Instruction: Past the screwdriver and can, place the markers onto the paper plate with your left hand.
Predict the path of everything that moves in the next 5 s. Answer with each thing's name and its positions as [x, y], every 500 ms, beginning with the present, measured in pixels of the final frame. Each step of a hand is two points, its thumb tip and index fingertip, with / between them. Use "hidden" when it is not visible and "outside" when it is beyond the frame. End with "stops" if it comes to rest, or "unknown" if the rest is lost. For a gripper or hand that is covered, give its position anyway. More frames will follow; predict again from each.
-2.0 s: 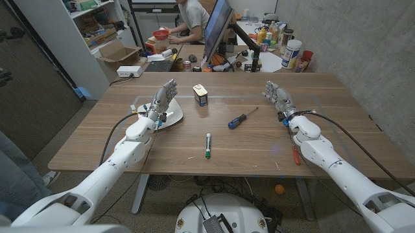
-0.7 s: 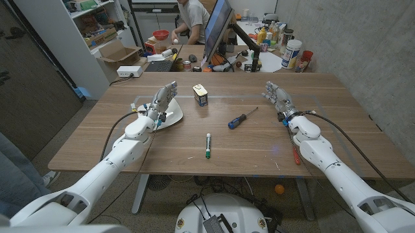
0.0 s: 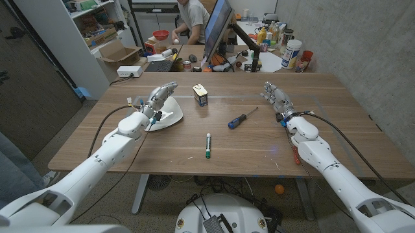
left robot hand: [174, 92]/[177, 83] [175, 89]/[181, 81] [178, 86]/[184, 80] [184, 84]/[187, 78] [191, 85]/[193, 77] [197, 87]/[201, 79] [202, 90]/[210, 80] [207, 94]/[218, 85] [211, 98]/[226, 88] [213, 104]/[231, 94] [211, 113]/[231, 106]
right robot hand: [261, 95]/[266, 82] [260, 95]/[264, 83] [259, 94]/[264, 83] [259, 93]/[264, 82] [259, 92]/[264, 80] [259, 91]/[265, 79] [260, 89]/[265, 78] [262, 89]/[268, 77] [266, 89]/[273, 77] [269, 88]/[276, 76] [270, 87]/[278, 75]

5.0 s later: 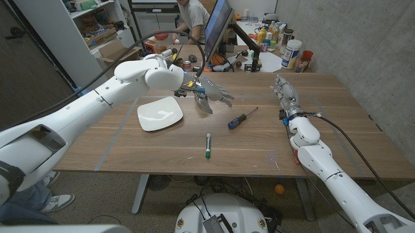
left robot hand: [211, 113]/[231, 106] [211, 120]/[230, 115] [212, 125]/[231, 120] [208, 132]/[228, 128] [203, 140]/[222, 134] [201, 143]/[219, 136] [199, 144]/[218, 137] [199, 144]/[217, 137] [201, 144]/[218, 137] [203, 146]/[219, 138] [203, 149]/[219, 141]

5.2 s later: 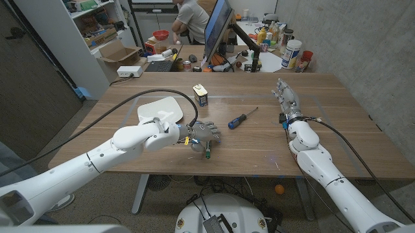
green-capped white marker: [208, 146] [211, 146] [213, 146] [215, 146] [219, 146] [222, 146] [226, 146] [230, 147] [230, 145] [231, 142] [230, 138]
left robot hand: [204, 150]/[219, 142] [206, 149]/[218, 142] [208, 147]/[219, 139] [211, 145]/[221, 137] [214, 144]/[224, 136] [216, 143]/[226, 135] [219, 142]/[227, 136] [222, 140]/[228, 136] [221, 140]/[227, 135] [220, 138]/[225, 133] [219, 134]/[223, 130]

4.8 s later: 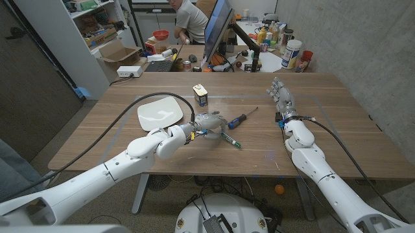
green-capped white marker: [230, 140] [229, 135] [226, 127] [221, 120] [214, 117] [206, 116] [197, 116] [187, 116] [179, 114] [171, 110] [164, 110]
left robot hand: [220, 136]/[224, 131] [218, 132]/[222, 127] [215, 124]/[218, 120] [210, 118]/[212, 114] [203, 117]/[205, 112] [194, 117]/[196, 112] [185, 117]/[186, 112] [176, 116]/[177, 112] [167, 115]/[169, 111] [159, 111]/[160, 107] [153, 112]/[154, 108]
right robot hand: [267, 91]/[275, 78] [266, 89]/[274, 76] [265, 89]/[272, 76] [263, 88]/[270, 75] [261, 87]/[268, 74] [259, 87]/[266, 74] [258, 87]/[264, 74] [257, 87]/[263, 74] [255, 87]/[261, 74] stops

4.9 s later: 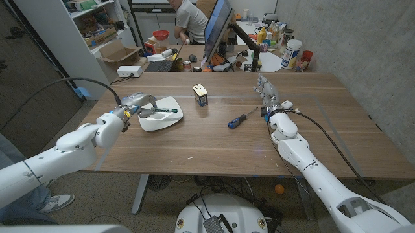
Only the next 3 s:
green-capped white marker: [165, 110] [160, 112] [152, 113] [153, 113] [155, 113] [158, 115] [161, 117]
left robot hand: [154, 112]/[155, 107] [148, 113]/[150, 109] [141, 115]/[142, 111] [142, 115]/[143, 111] [144, 116]/[145, 111] [146, 118]/[148, 113] [149, 120]/[151, 115]

